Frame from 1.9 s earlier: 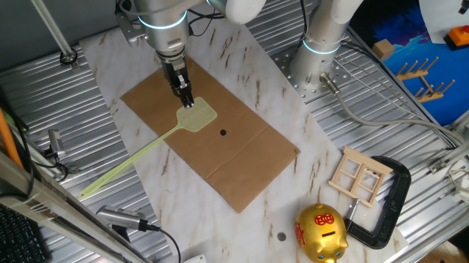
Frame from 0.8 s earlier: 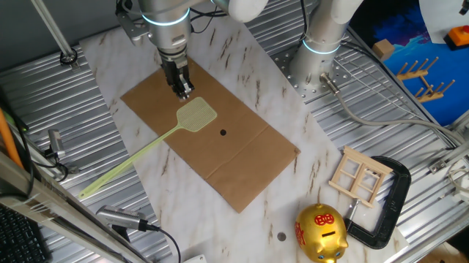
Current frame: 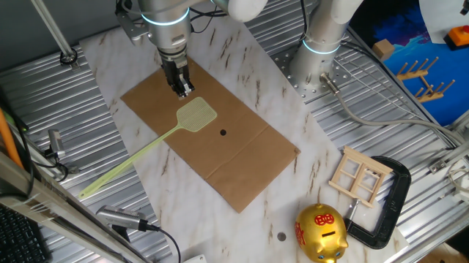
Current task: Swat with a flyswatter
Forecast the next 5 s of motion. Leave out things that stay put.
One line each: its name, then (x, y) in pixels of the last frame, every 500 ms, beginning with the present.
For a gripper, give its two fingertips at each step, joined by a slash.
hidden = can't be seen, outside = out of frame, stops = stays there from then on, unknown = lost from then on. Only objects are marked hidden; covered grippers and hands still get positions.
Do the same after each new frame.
gripper: (180, 97)/(180, 97) (181, 97)/(181, 97) (181, 97)/(181, 97) (181, 97)/(181, 97) (181, 97)/(181, 97) (181, 97)/(181, 97) (181, 97)/(181, 97) (181, 97)/(181, 97) (180, 97)/(180, 97) (181, 97)/(181, 97) (173, 109)/(173, 109)

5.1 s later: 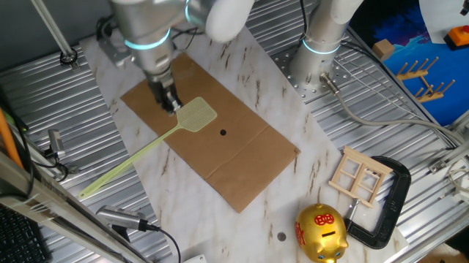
gripper: (171, 112)/(171, 112) (162, 125)/(162, 125) (149, 129)/(149, 129) (143, 135)/(143, 135) (140, 145)/(136, 141) (137, 152)/(133, 148) (131, 158)/(128, 154) (128, 163)/(125, 159) (129, 165)/(124, 159) stops

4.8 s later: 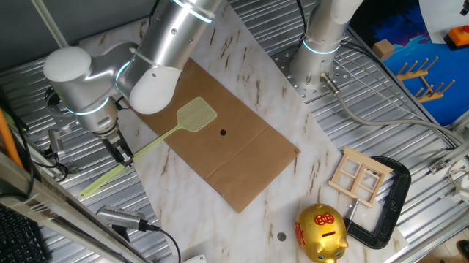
light green flyswatter: (155, 143) (156, 142) (158, 140) (163, 138) (163, 139) (163, 136) (163, 134) (166, 146) (170, 155) stops
gripper: (130, 167)/(125, 162) (128, 166)/(126, 164) (129, 160)/(127, 158) (132, 158)/(130, 156) (132, 158)/(130, 155) (132, 158)/(130, 155) (132, 158)/(130, 155) (135, 164)/(134, 162) (139, 175)/(138, 172) (144, 174)/(143, 172) (145, 173)/(143, 171)

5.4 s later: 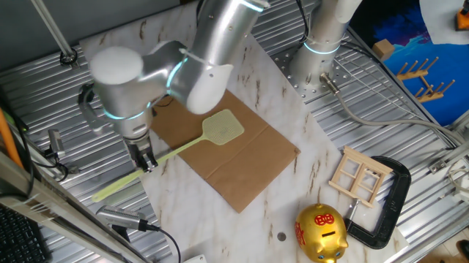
light green flyswatter: (176, 152) (176, 153) (176, 155) (176, 156) (174, 156) (172, 154) (168, 147) (162, 142) (159, 140) stops
gripper: (147, 171)/(145, 168) (147, 171)/(145, 168) (148, 171)/(146, 169) (146, 175)/(144, 173) (145, 175)/(143, 173) (144, 174)/(142, 172) (139, 166)/(137, 163) (133, 163)/(131, 161) stops

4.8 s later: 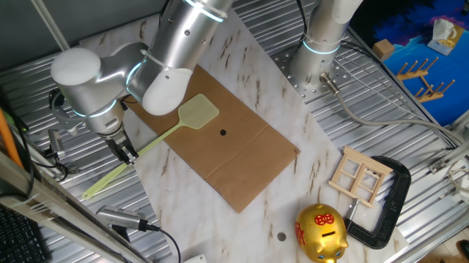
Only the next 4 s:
gripper: (131, 164)/(129, 162) (131, 164)/(129, 162) (131, 164)/(129, 162) (131, 164)/(129, 161) (133, 166)/(127, 160) (137, 169)/(123, 155) (134, 167)/(126, 159) (132, 165)/(129, 161) (129, 154)/(128, 154)

